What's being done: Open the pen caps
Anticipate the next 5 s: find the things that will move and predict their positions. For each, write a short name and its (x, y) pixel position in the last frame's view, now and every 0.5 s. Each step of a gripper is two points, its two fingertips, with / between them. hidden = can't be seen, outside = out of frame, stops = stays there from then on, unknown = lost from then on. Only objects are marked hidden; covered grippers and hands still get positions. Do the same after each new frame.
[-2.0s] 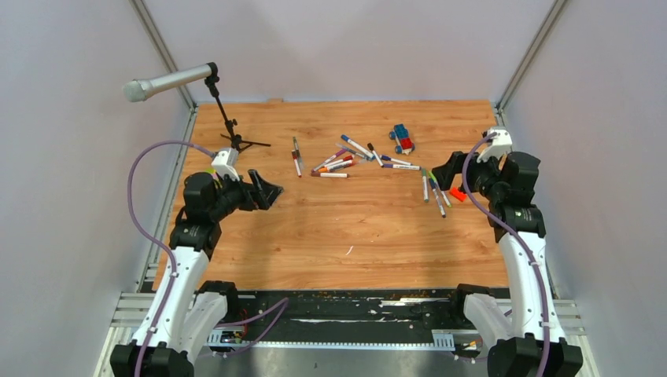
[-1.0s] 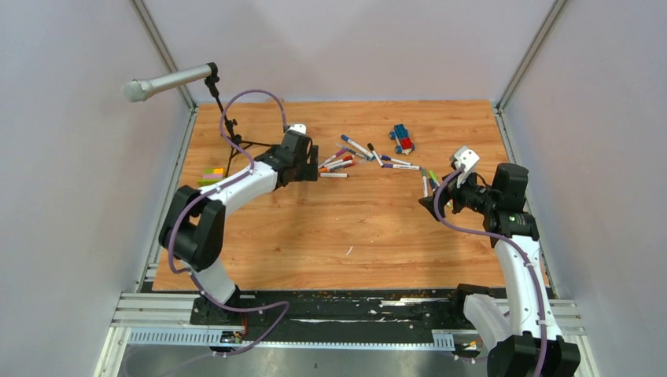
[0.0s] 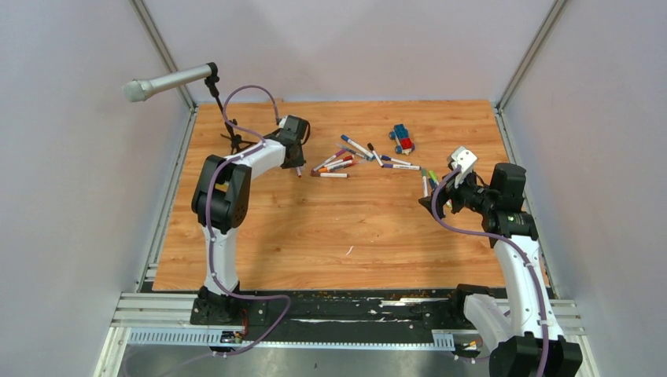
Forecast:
white marker with red tip: (298, 167) (298, 167) (295, 171) (290, 179) (319, 196) (352, 205) (367, 208) (375, 211) (374, 214) stops
red marker cap: hidden hidden hidden hidden (327, 183) (350, 186) (364, 189) (373, 191) (370, 194) stops
robot's left gripper: (291, 165)/(296, 164) (293, 165)/(298, 164) (295, 165)/(296, 165) (289, 175)/(289, 175) (315, 194)/(315, 194) (352, 200)/(352, 200) (368, 203)/(368, 203) (375, 205)/(375, 205) (365, 199)/(376, 202) (364, 199)/(374, 201) (372, 196)/(376, 196)
robot's right gripper: (419, 200)/(440, 178) (419, 200)/(440, 178) (418, 200)/(439, 178) (410, 206)/(428, 182) (386, 216)/(394, 196) (379, 217)/(385, 203) (369, 221)/(374, 212) (369, 218)/(369, 217) (369, 220)/(369, 220) (370, 226)/(370, 225) (370, 227)/(370, 226)

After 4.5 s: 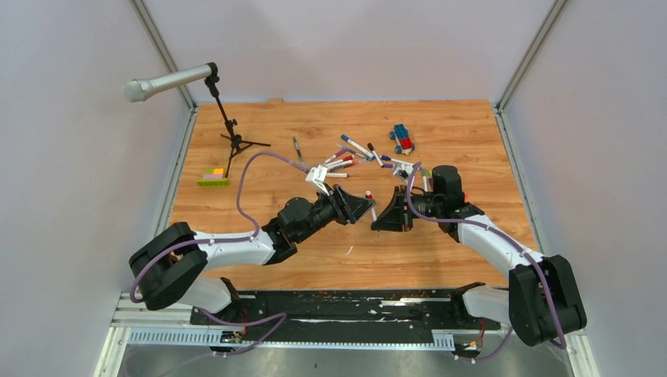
white marker with red tip: (375, 217) (375, 218) (378, 219) (379, 218) (373, 209) (372, 208) (375, 231) (378, 225) (380, 216) (365, 220) (345, 228)
red marker cap: (369, 196) (370, 199) (373, 201) (372, 201) (367, 196) (357, 182) (303, 109) hidden hidden hidden (291, 219)
robot's left gripper: (365, 199)/(374, 200) (373, 195)/(376, 196) (380, 199)/(380, 199) (376, 193)/(376, 193) (366, 183)/(366, 183) (364, 177)/(364, 177) (295, 96)/(295, 96) (291, 143)/(291, 143) (275, 193)/(275, 193) (279, 215)/(279, 215) (297, 210)/(297, 210)
robot's right gripper: (370, 226)/(370, 225) (370, 227)/(370, 226) (369, 226)/(370, 220) (368, 220)/(368, 219) (363, 210)/(363, 209) (361, 205)/(361, 203) (364, 236)/(364, 235) (369, 230)/(369, 229) (372, 216)/(373, 216) (359, 211)/(361, 211) (343, 235)/(344, 234)

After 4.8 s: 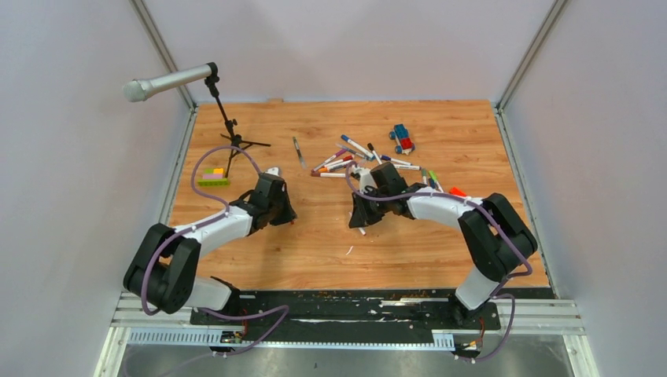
white marker with red tip: (357, 223) (331, 234) (305, 244) (279, 255) (258, 263) (240, 269) (244, 270) (259, 262) (284, 243) (299, 230) (291, 233)
red marker cap: (292, 221) (291, 218) (289, 215) hidden hidden (281, 203) (281, 203) (281, 203) (281, 203) hidden hidden
robot's left gripper: (294, 216)/(294, 216) (295, 205)/(295, 205) (298, 208)/(298, 208) (276, 209)/(282, 206) (245, 222)/(265, 215) (233, 263)/(249, 251) (238, 269)/(246, 262) (252, 264)/(252, 264) (291, 235)/(291, 235) (296, 228)/(302, 226) (279, 217)/(297, 212)
robot's right gripper: (350, 226)/(351, 226) (328, 235)/(330, 234) (323, 233)/(326, 231) (322, 233)/(326, 230) (325, 232)/(328, 226) (335, 227)/(337, 218) (339, 221)/(340, 213) (339, 221)/(339, 213) (341, 218)/(342, 210) stops

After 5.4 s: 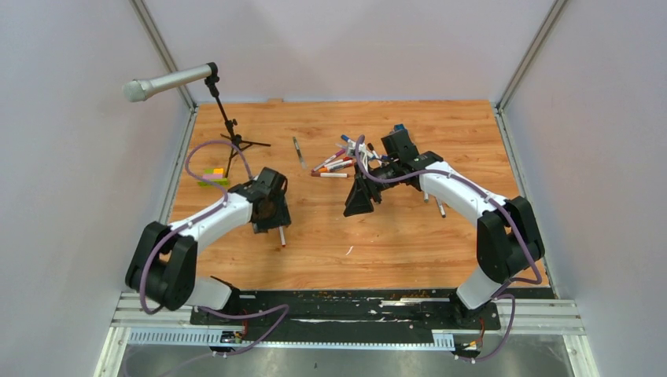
robot's left gripper: (268, 230)/(286, 225) (269, 244)/(278, 241) (279, 234)/(279, 234) (285, 232)/(289, 231) (283, 217)/(291, 216) (282, 210)/(290, 208) (281, 206)/(288, 203) (280, 202)/(285, 200) (283, 199)/(284, 199) (286, 199)/(287, 199) (285, 200)/(292, 199)

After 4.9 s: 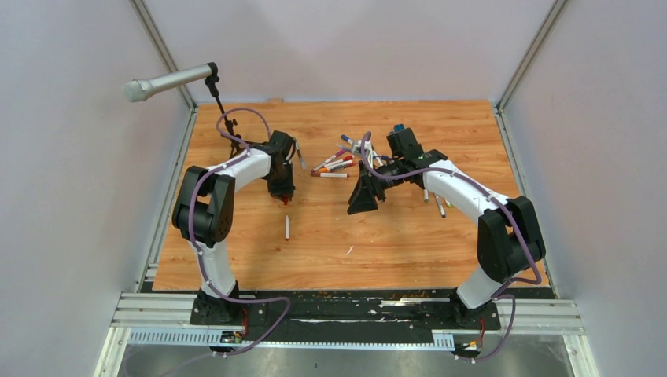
white marker with green tip: (425, 187) (425, 187) (425, 187) (425, 187) (425, 187) (425, 188) (419, 197) (408, 209) (397, 212) (386, 214) (380, 218)
green marker cap: hidden hidden hidden hidden hidden hidden (409, 182) (397, 195) (383, 198) (372, 202) (366, 204)
robot's left gripper: (285, 200)/(291, 199) (279, 198)/(294, 197) (271, 186)/(297, 188) (268, 186)/(294, 191) (269, 186)/(294, 191) (270, 186)/(296, 191) (287, 187)/(308, 194) (328, 212)/(344, 211) (346, 208)/(361, 196) (355, 211)/(366, 196) (363, 207)/(369, 196)
robot's right gripper: (348, 211)/(348, 203) (359, 211)/(360, 201) (396, 195)/(404, 182) (417, 190)/(424, 186) (422, 186)/(428, 184) (423, 190)/(427, 188) (419, 198)/(421, 197) (403, 210)/(405, 209) (393, 212)/(394, 211) (385, 214)/(386, 213) (378, 218)/(379, 217)

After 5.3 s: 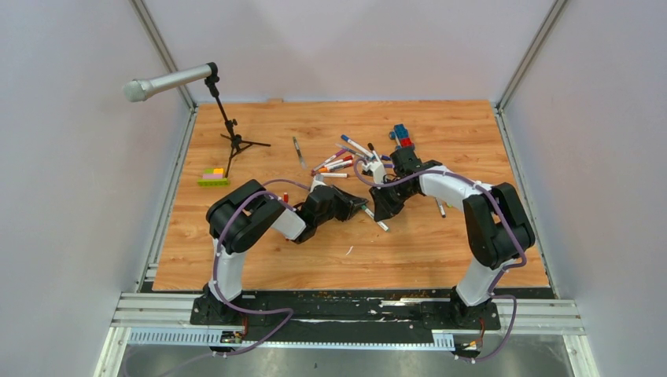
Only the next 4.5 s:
green marker cap: (363, 206) (363, 205) (365, 202) (332, 161) hidden hidden hidden (297, 197) stops
robot's left gripper: (366, 202)/(366, 200) (365, 200)/(365, 200) (369, 193)/(369, 193) (352, 176)/(352, 176) (317, 142)/(317, 142) (301, 178)/(301, 178) (303, 187)/(303, 187) (299, 196)/(299, 196) stops
robot's right gripper: (375, 220)/(376, 219) (371, 223)/(377, 215) (371, 220)/(372, 218) (360, 209)/(361, 208) (362, 224)/(363, 222) stops

